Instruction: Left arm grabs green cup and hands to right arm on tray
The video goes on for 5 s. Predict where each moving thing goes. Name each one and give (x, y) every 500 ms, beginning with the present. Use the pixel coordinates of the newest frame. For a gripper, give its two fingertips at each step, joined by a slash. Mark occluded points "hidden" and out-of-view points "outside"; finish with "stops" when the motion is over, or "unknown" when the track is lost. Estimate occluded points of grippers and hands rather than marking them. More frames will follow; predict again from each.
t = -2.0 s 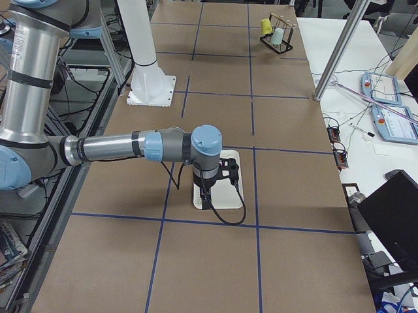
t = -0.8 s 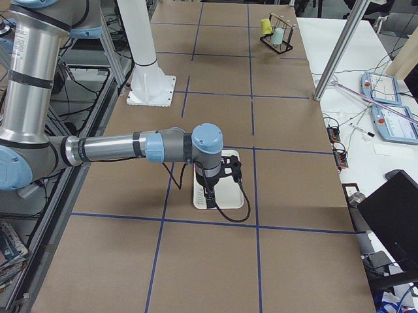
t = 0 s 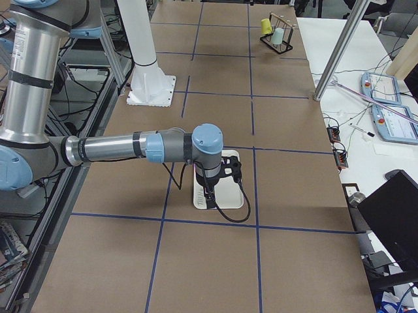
pale green cup: (278, 36) (278, 36) (278, 36) (278, 36) (278, 36) (278, 36) (277, 31) (275, 25) (274, 18) (270, 20) (261, 28)
robot's left gripper: (254, 2)/(250, 7) (268, 10)/(263, 17) (278, 21)/(274, 28) (279, 30)/(275, 37) (278, 32)/(275, 39) (279, 33)/(276, 40) (279, 35)/(276, 40) (280, 31)/(278, 35) (278, 17)/(276, 22) (270, 17)/(269, 21) (262, 27)/(263, 30)
robot's right gripper: (206, 184)/(210, 205) (206, 184)/(210, 206) (206, 184)/(209, 206) (206, 185)/(209, 206) (206, 185)/(209, 207) (206, 185)/(209, 207) (206, 185)/(209, 207) (206, 185)/(209, 206) (206, 184)/(209, 206) (214, 176)/(218, 198) (226, 149)/(228, 169)

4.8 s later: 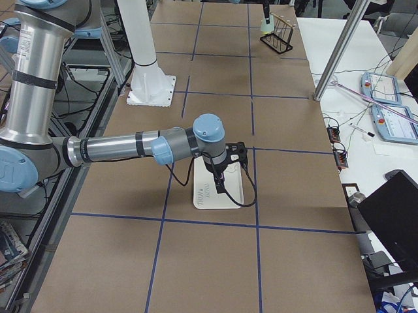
pale green cup: (267, 24) (253, 32) (239, 37) (224, 41) (213, 42) (207, 40) (204, 40) stops
robot's left gripper: (266, 23)/(266, 27) (254, 32)/(254, 34) (235, 38)/(236, 38) (222, 42)/(224, 38) (213, 45)/(215, 39) (207, 43)/(209, 35) (201, 43)/(203, 34) stops
robot's right gripper: (221, 165)/(224, 185) (231, 126)/(231, 145) (228, 87)/(226, 106) (216, 60)/(214, 79) (201, 43)/(200, 61) (197, 37)/(196, 54) (200, 33)/(199, 50) (202, 32)/(201, 49) (203, 29)/(202, 46) (205, 28)/(204, 44) (205, 30)/(204, 41)

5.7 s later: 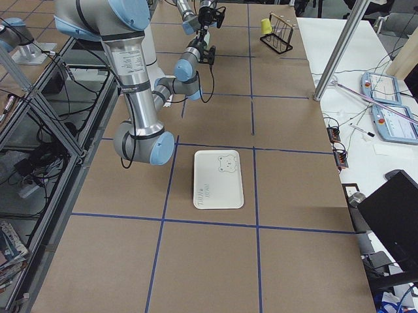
pale green cup: (203, 40) (203, 40) (203, 40) (204, 40) (204, 40) (204, 40) (211, 54) (218, 68) (225, 83) (228, 104) (230, 126)
robot's left gripper: (201, 44)/(204, 35) (201, 44)/(204, 35) (201, 44)/(204, 35) (201, 44)/(204, 35) (202, 44)/(207, 31) (214, 48)/(218, 36) (235, 51)/(241, 43) (241, 50)/(246, 50) (234, 33)/(234, 40) (230, 15)/(227, 23) outside/(224, 2)
robot's right gripper: (204, 32)/(204, 37) (204, 33)/(204, 37) (203, 34)/(203, 38) (203, 35)/(203, 37) (203, 35)/(203, 36) (203, 36)/(203, 36) (205, 45)/(205, 46) (221, 60)/(221, 61) (227, 75)/(227, 76) (230, 102)/(230, 102) (232, 134)/(232, 134)

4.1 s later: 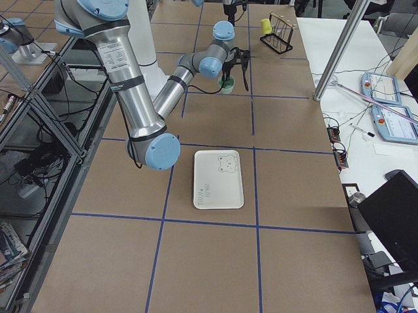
pale green cup: (226, 85) (228, 107) (230, 128) (231, 148) (228, 160) (225, 172) (224, 177) stops
robot's left gripper: (233, 30)/(233, 38) (230, 12)/(226, 20) outside/(223, 0) outside stops
robot's right gripper: (227, 78)/(227, 78) (231, 107)/(231, 107) (231, 136)/(231, 137) (224, 151)/(224, 151) (228, 163)/(228, 164) (225, 168)/(225, 169) (221, 169)/(222, 172) (221, 156)/(224, 170) (221, 164)/(226, 181) (211, 181)/(216, 201) (208, 183)/(211, 205)

